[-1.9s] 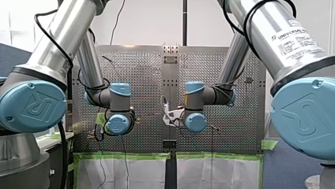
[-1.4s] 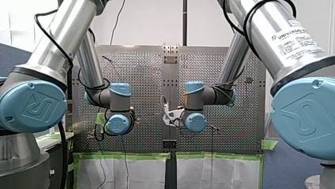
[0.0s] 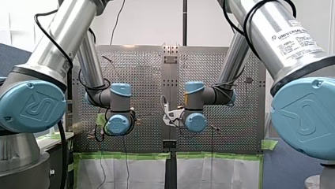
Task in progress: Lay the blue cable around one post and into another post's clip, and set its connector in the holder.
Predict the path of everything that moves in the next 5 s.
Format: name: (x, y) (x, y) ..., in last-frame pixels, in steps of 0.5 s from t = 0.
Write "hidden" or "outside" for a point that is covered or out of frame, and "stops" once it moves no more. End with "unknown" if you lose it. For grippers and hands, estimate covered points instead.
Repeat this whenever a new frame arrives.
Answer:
blue cable: (130, 137) (131, 138) (130, 138) (129, 137) (129, 133) (130, 119) (131, 108) (126, 99) (119, 93) (111, 86) (107, 85)
robot's left gripper: (132, 116) (134, 118) (134, 118) (134, 118) (132, 114) (132, 97) (131, 80) (125, 66) (117, 50) (107, 30) (105, 40)
robot's right gripper: (182, 112) (181, 112) (185, 118) (187, 125) (185, 115) (184, 91) (181, 68) (179, 62) (171, 57) (164, 53) (157, 51)

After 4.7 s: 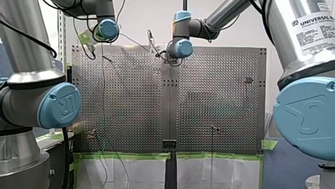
blue cable: (108, 84) (107, 86) (105, 88) (101, 91) (96, 94) (100, 95) (105, 95) (111, 91) (114, 89) (118, 88) (126, 87)
robot's left gripper: (106, 31) (105, 43) (99, 46) (94, 54) (86, 54) (91, 63) (98, 69) stops
robot's right gripper: (161, 54) (155, 48) (153, 46) (151, 45) (151, 47) (157, 46) (166, 56) (178, 67) (188, 76) (206, 83) (224, 102)

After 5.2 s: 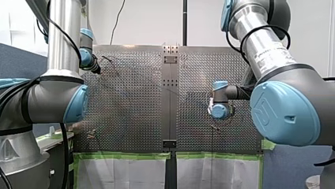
blue cable: (129, 87) (132, 109) (134, 109) (139, 104) (141, 104) (142, 104) (136, 111) (135, 112) stops
robot's right gripper: (232, 111) (232, 133) (241, 156) (251, 169) (258, 153) (254, 136) (242, 137) (248, 137) (241, 135) (237, 134) (236, 135)

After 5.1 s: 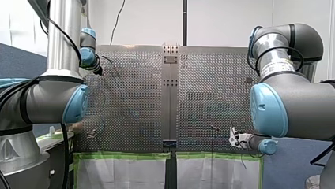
blue cable: (133, 114) (132, 116) (131, 118) (130, 120) stops
robot's left gripper: (99, 71) (99, 68) (94, 63) (87, 51) (91, 44) (100, 41) (105, 41) (104, 41) (104, 42) (103, 46) (103, 46)
robot's right gripper: (235, 136) (230, 136) (226, 137) stops

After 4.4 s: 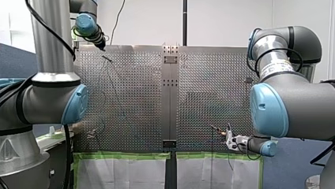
robot's left gripper: (103, 45) (103, 46) (103, 47) (103, 47) (103, 47) (103, 47) (103, 48) (112, 52) (119, 62) (128, 71) (136, 79)

